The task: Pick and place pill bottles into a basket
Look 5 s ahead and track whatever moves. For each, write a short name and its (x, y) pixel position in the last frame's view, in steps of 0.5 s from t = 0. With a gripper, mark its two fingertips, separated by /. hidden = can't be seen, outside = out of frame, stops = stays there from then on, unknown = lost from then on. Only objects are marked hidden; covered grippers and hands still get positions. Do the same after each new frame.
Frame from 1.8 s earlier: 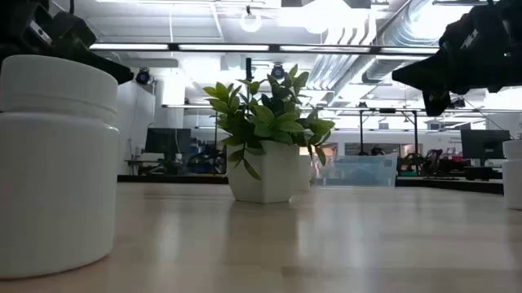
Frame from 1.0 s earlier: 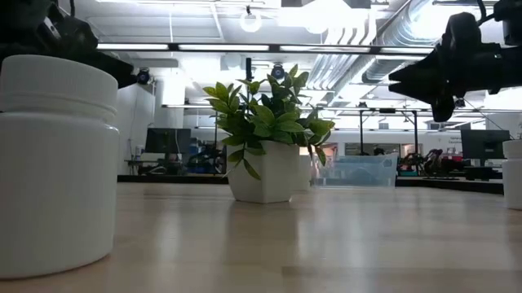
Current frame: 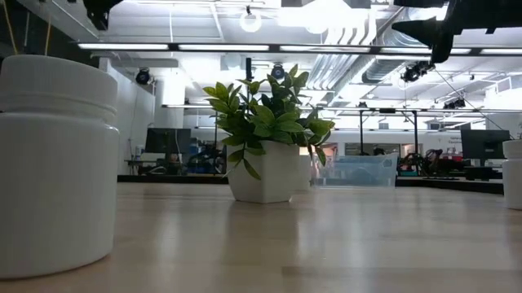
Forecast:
robot's left gripper: outside outside outside (136, 1)/outside (121, 38)/(100, 23) (116, 48)/(87, 29) (118, 66)/(93, 49) (89, 75)/(47, 59) (85, 81)/(14, 55) (61, 109)/outside (64, 130)/outside
robot's right gripper: (392, 5)/(390, 26) (391, 9)/(390, 30) (394, 61)/(391, 74) (393, 77)/(392, 78) (398, 100)/(396, 103) (396, 100)/(395, 104) (398, 109)/(397, 113) (400, 116)/(399, 119) stops

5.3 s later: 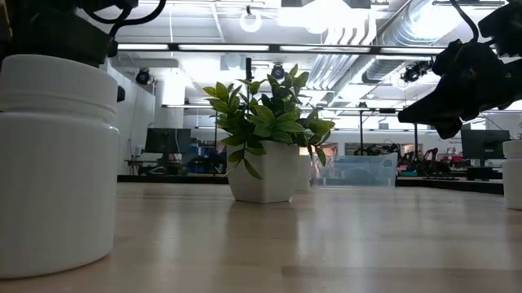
robot's left gripper: (66, 136)/outside (63, 158)/outside (55, 170)/outside (53, 174)/outside (48, 186)/outside (41, 186)/outside (33, 184)/outside (36, 161)/outside (99, 116)/(79, 103) (183, 64)/(178, 47) (221, 25)/(220, 7)
robot's right gripper: (400, 119)/(400, 120) (400, 119)/(400, 121) (400, 119)/(400, 121) (400, 119)/(400, 121) (400, 119)/(400, 121) (400, 119)/(400, 120) (400, 119)/(400, 120) (400, 118)/(399, 119) (399, 117)/(399, 118) (399, 116)/(399, 117) (394, 103)/(394, 104)

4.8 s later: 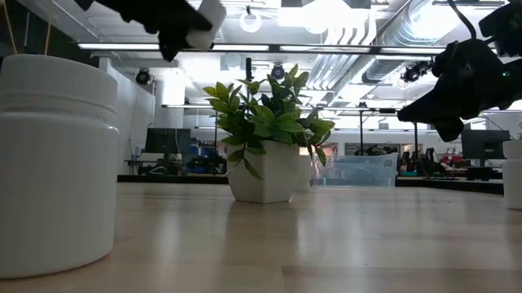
white pill bottle: (206, 23) (219, 14) (227, 12) (229, 12) (229, 12) (228, 14) (228, 16) (227, 14) (227, 11) stops
robot's left gripper: (213, 35)/(212, 17) (229, 9)/outside (239, 17)/outside (239, 17)/outside (239, 17)/outside (238, 18)/outside (237, 22)/(238, 0) (237, 20)/outside (236, 16)/outside stops
robot's right gripper: (399, 116)/(398, 117) (390, 77)/(390, 79) (388, 61)/(387, 69) (394, 32)/(387, 56) (374, 11)/(370, 35) (343, 27)/(343, 25) (348, 61)/(336, 36) (331, 12)/outside (301, 21)/outside (270, 16)/outside (251, 9)/outside

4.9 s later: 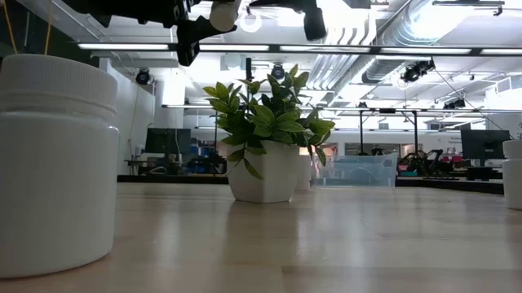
robot's left gripper: (236, 17)/outside (235, 16)/outside (234, 19)/outside (233, 23)/outside (231, 19)/outside (239, 18)/outside (243, 20)/outside (244, 17)/outside (245, 19)/outside (239, 9)/outside outside
robot's right gripper: (252, 4)/outside (243, 19)/outside (233, 31)/outside (237, 34)/outside (228, 20)/outside (229, 22)/outside (229, 25)/outside (229, 20)/outside stops

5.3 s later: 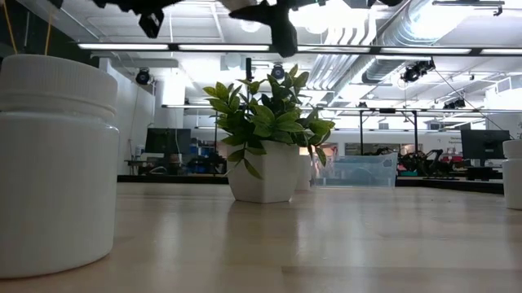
white pill bottle: (239, 2) hidden hidden (247, 10) (251, 10) (259, 49) (278, 79) (305, 96) (334, 119) (337, 132) (334, 139)
robot's left gripper: outside (160, 31)/(160, 31) (149, 50)/(149, 50) (150, 65)/(150, 65) (150, 70)/(150, 69) (150, 72)/(150, 71) (151, 76)/(151, 76) stops
robot's right gripper: (233, 9)/outside outside outside (235, 5)/(237, 13) (242, 7)/(244, 15) (252, 52)/(254, 58) (271, 83)/(272, 88) (295, 102)/(296, 108) (327, 121)/(330, 126) (332, 138)/(336, 142) (322, 139)/(326, 143)

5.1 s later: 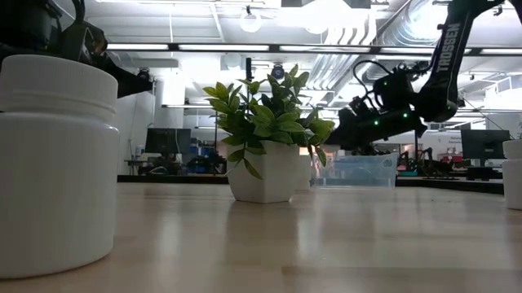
white pill bottle: (333, 140) (333, 147) (328, 146) (323, 145) (327, 153) (337, 172) (341, 179) stops
robot's right gripper: (321, 142)/(326, 145) (322, 149)/(327, 152) (314, 145)/(319, 148) (313, 147)/(319, 150) (313, 147)/(320, 151) (313, 148)/(320, 152) (313, 148)/(320, 152) (302, 109)/(306, 117) (297, 100)/(300, 106) (299, 126)/(304, 130) (299, 148)/(305, 149)

